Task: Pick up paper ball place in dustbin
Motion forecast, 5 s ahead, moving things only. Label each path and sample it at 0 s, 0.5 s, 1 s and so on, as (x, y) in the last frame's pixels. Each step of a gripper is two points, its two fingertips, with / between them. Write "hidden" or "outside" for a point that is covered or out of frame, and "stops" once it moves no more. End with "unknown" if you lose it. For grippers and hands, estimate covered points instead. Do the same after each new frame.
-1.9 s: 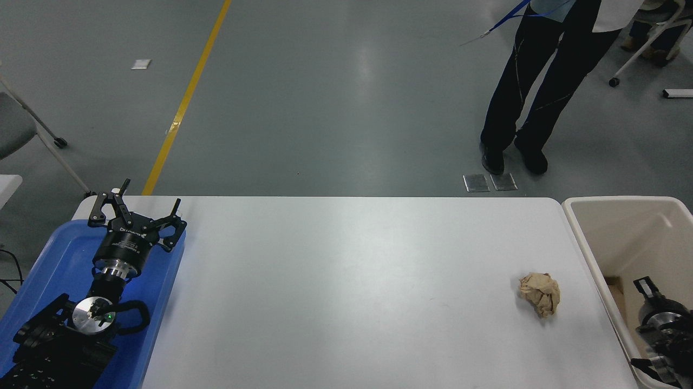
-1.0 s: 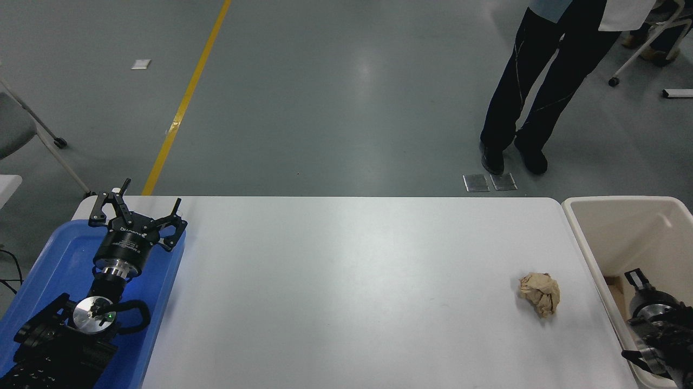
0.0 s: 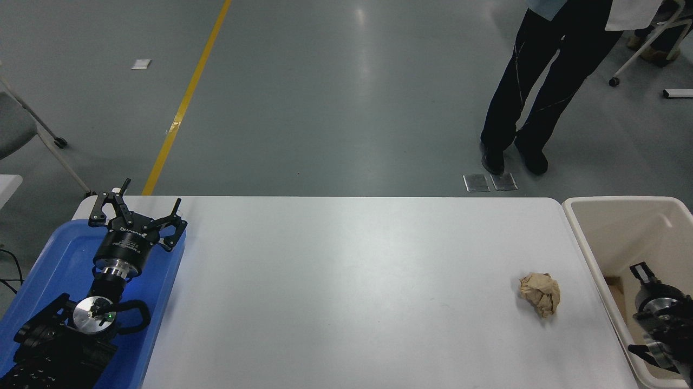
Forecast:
robot's right gripper: (651, 278)/(651, 278) (634, 235)/(656, 273) (581, 210)/(617, 240) (529, 232)/(582, 250) (532, 237)/(598, 250) (540, 243)/(609, 253) (546, 236)/(607, 251) (543, 251)/(592, 272) (550, 266)/(593, 290) (525, 275)/(565, 298) (530, 289)/(538, 294)

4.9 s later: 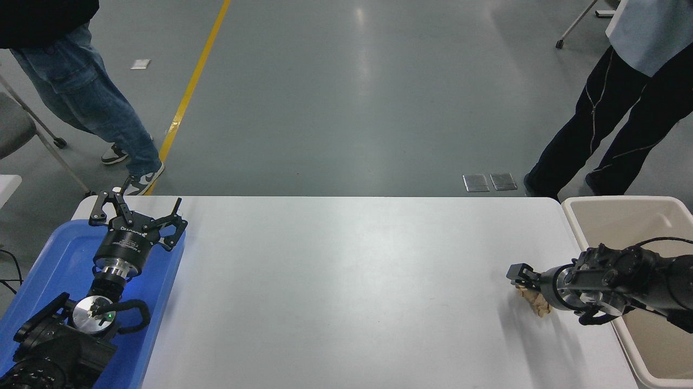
crumpled brown paper ball: (536, 295) (540, 291) (549, 274) (551, 252) (547, 204) (562, 167) (586, 180) (620, 215) (663, 260) (667, 291) (667, 298)
robot's right gripper: (523, 284)/(547, 297) (544, 292)/(544, 292) (551, 278)/(551, 278) (551, 252)/(551, 252) (546, 204)/(546, 204) (558, 169)/(558, 169) (587, 187)/(587, 187) (615, 214)/(615, 214) (666, 262)/(666, 262) (667, 293)/(667, 293) (649, 285)/(691, 318)

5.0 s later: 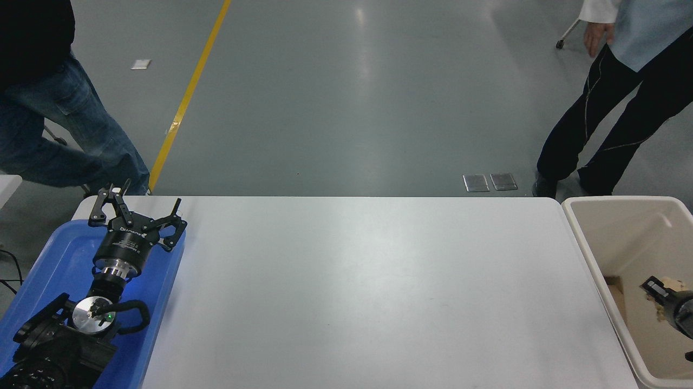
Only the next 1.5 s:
robot's right gripper: (649, 285)/(691, 318) (638, 268)/(678, 300) (567, 226)/(610, 252) (507, 233)/(560, 252)

